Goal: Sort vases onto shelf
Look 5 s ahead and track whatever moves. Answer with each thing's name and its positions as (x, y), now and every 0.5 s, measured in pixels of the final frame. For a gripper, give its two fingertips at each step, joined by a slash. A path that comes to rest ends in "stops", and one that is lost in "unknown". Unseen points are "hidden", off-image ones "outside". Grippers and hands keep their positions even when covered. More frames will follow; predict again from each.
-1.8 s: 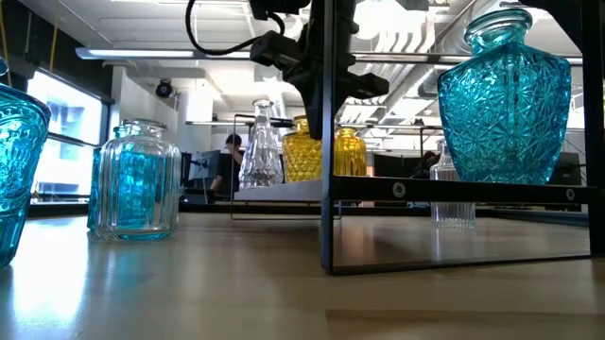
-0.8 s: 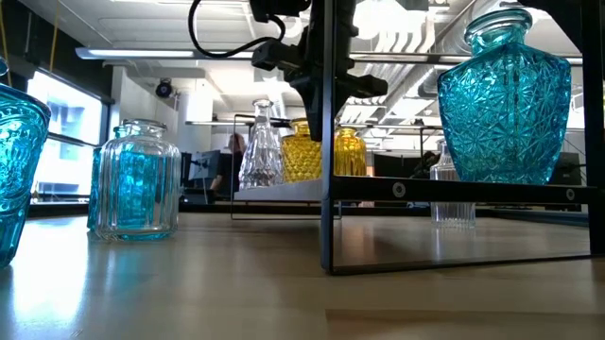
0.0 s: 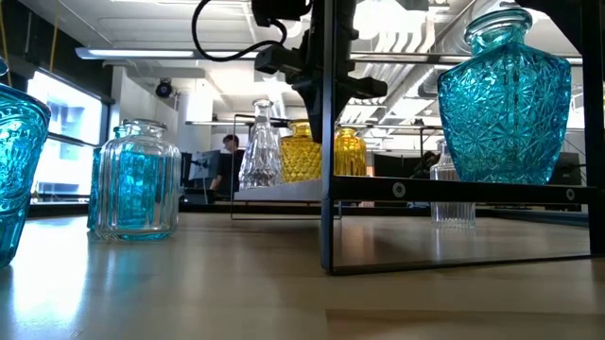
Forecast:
robot's left gripper: outside outside outside (183, 17)/(180, 8) (124, 21)/(113, 9) (115, 8)/outside outside outside outside outside outside
robot's right gripper: (320, 143)/(320, 143) (320, 132)/(320, 132) (295, 39)/(295, 39) (313, 13)/(313, 13) (334, 26)/(334, 26) (333, 28)/(333, 28) (337, 30)/(337, 30) stops

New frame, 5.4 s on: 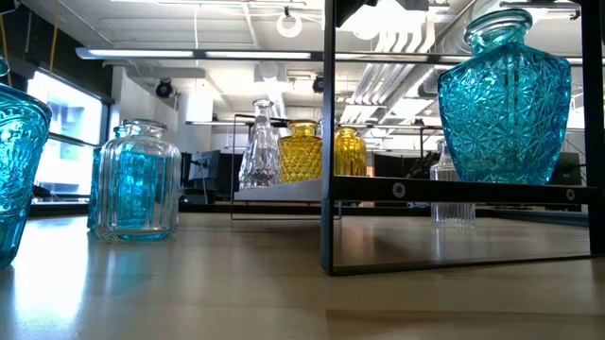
yellow diamond-pattern vase: (302, 151) (302, 151) (302, 151) (302, 151) (302, 151) (302, 151) (302, 151) (302, 151) (302, 151) (302, 151) (314, 152)
short yellow ribbed vase: (347, 155) (347, 155) (347, 155) (347, 155) (347, 155) (347, 155) (347, 155) (347, 155) (347, 155) (347, 155) (359, 155)
tall yellow textured vase: hidden hidden hidden hidden hidden hidden (160, 46) (223, 79) (241, 114) (247, 136) (258, 136)
robot's left gripper: outside outside outside outside outside outside (164, 7)/(164, 4) (212, 48)/(212, 46) (237, 89)/(238, 87) (245, 105)/(246, 104) (255, 107)/(256, 106)
robot's right gripper: (338, 28)/(338, 28) (338, 27)/(338, 27) (338, 25)/(338, 25) (338, 24)/(338, 24) (338, 24)/(338, 24) (338, 24)/(338, 24) (340, 28)/(340, 28) (370, 13)/(370, 13) (376, 12)/(376, 12) stops

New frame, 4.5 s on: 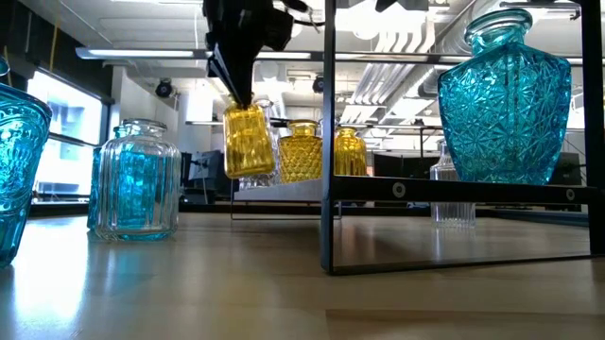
yellow diamond-pattern vase: (302, 151) (315, 152) stops
short yellow ribbed vase: (347, 155) (360, 155) stops
tall yellow textured vase: (248, 137) (258, 136) (257, 140) (256, 148) (261, 148) stops
robot's left gripper: (246, 106)/(246, 105) (256, 106)/(257, 105) (255, 106)/(256, 104) (257, 118)/(260, 114) (264, 117)/(267, 114) (272, 108)/(275, 103) (271, 106)/(276, 99) (258, 63)/(262, 53) (222, 57)/(222, 56) (235, 101)/(235, 101) (238, 121)/(238, 121)

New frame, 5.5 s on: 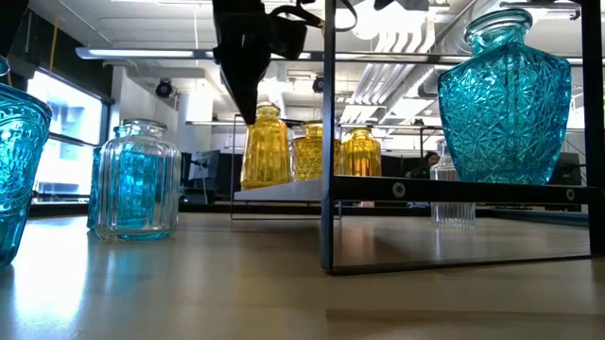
robot's left gripper: (251, 123)/(251, 123) (252, 125)/(252, 125) (247, 126)/(247, 126) (212, 50)/(212, 50) outside outside outside outside (6, 24)/outside outside outside
robot's right gripper: (375, 11)/(375, 11) (375, 11)/(375, 11) (375, 11)/(375, 11) (378, 12)/(378, 12) outside outside outside outside outside outside outside

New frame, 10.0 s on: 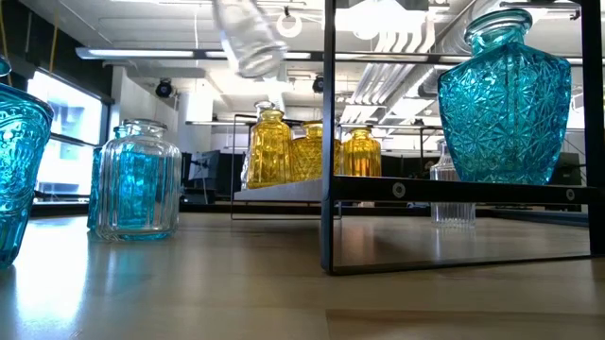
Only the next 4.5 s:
tall smooth clear vase: (241, 18) (307, 64) (293, 76) (280, 84) (278, 109) (292, 119) (291, 122) stops
robot's left gripper: outside (287, 22)/(287, 21) (292, 39)/(292, 38) (264, 41)/(264, 40) (265, 75)/(265, 74) (286, 75)/(284, 73) (289, 78)/(285, 74) (305, 55)/(302, 49) (285, 11)/(282, 3) outside
robot's right gripper: outside (391, 11)/(391, 11) (392, 13)/(392, 13) (392, 13)/(392, 13) (392, 13)/(392, 13) (392, 13)/(392, 13) (391, 13)/(391, 13) (391, 13)/(391, 13) (390, 12)/(390, 12) (389, 30)/(389, 30)

